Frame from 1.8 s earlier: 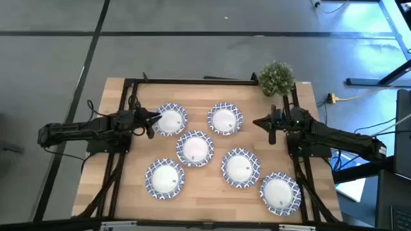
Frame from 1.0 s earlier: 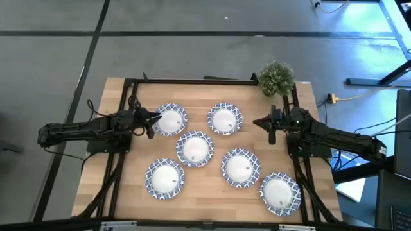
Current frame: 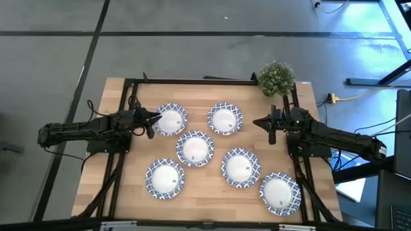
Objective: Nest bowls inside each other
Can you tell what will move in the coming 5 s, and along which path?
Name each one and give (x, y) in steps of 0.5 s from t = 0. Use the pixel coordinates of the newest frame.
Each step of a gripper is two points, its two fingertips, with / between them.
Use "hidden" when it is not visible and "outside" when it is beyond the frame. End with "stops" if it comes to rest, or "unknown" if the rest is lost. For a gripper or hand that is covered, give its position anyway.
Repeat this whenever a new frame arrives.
robot's right gripper: (253, 122)/(253, 122) (253, 122)/(253, 122) (253, 122)/(253, 122) (253, 122)/(253, 122) (253, 122)/(253, 122) (252, 128)/(252, 128) (244, 125)/(244, 125) (239, 127)/(240, 122) (238, 132)/(239, 125) (241, 148)/(240, 140) (247, 154)/(247, 146)

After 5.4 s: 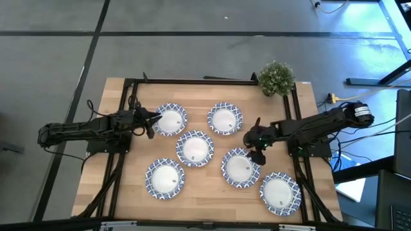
blue-rimmed white bowl: (241, 167) (242, 168) (241, 168) (231, 162) (220, 155) (209, 152) (199, 149) (196, 149) stops
robot's right gripper: (247, 157)/(247, 149) (245, 155)/(246, 151) (244, 153)/(244, 153) (233, 146)/(233, 145) (216, 138)/(216, 138) (197, 134)/(197, 133) (196, 133)/(195, 132) (195, 133)/(195, 132) (195, 135)/(194, 131) (197, 132)/(197, 127) (207, 130)/(206, 126)

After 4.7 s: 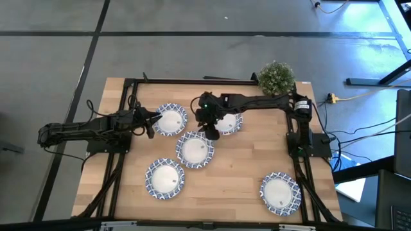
robot's right gripper: (199, 132)/(199, 127) (209, 132)/(208, 128) (219, 124)/(219, 121) (227, 131)/(227, 128) (228, 133)/(228, 129) (229, 136)/(229, 128) (229, 136)/(230, 128) (232, 136)/(233, 128) (232, 135)/(233, 129) stops

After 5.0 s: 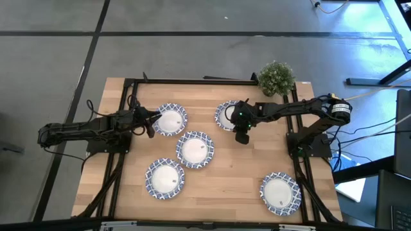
blue-rimmed white bowl: (232, 116) (224, 120) (215, 123) (207, 126) (195, 137) (190, 143) (189, 147) stops
robot's right gripper: (234, 132)/(234, 131) (227, 128)/(227, 127) (219, 131)/(219, 129) (213, 138)/(213, 137) (205, 149)/(205, 147) (198, 155)/(198, 154) (199, 160)/(198, 157) (204, 164)/(203, 160) (209, 155)/(207, 151) (232, 148)/(231, 144) (253, 163)/(251, 158)

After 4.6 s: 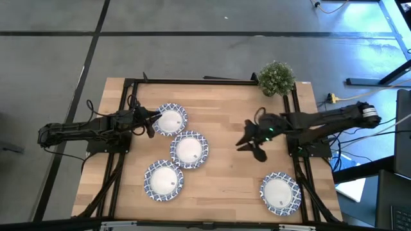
robot's right gripper: (237, 150)/(236, 146) (256, 165)/(255, 161) (272, 175)/(271, 171) (275, 173)/(275, 169) (278, 176)/(278, 172) (277, 177)/(277, 173) (278, 178)/(277, 173) (278, 178)/(277, 173) (279, 178)/(278, 174) (277, 178)/(277, 178) (276, 178)/(276, 178)

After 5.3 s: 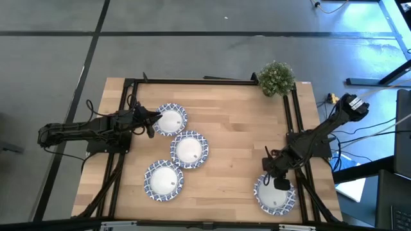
blue-rimmed white bowl: (275, 194) (263, 190) (247, 178) (221, 163) (198, 151) (192, 149) (189, 146) (190, 148) (192, 151) stops
robot's right gripper: (274, 177)/(274, 177) (262, 173)/(262, 173) (248, 162)/(248, 162) (226, 145)/(226, 145) (199, 132)/(199, 132) (195, 135)/(195, 134) (192, 131)/(192, 131) (193, 133)/(193, 132) (196, 137)/(195, 133) (199, 137)/(198, 133) (190, 129)/(189, 124)

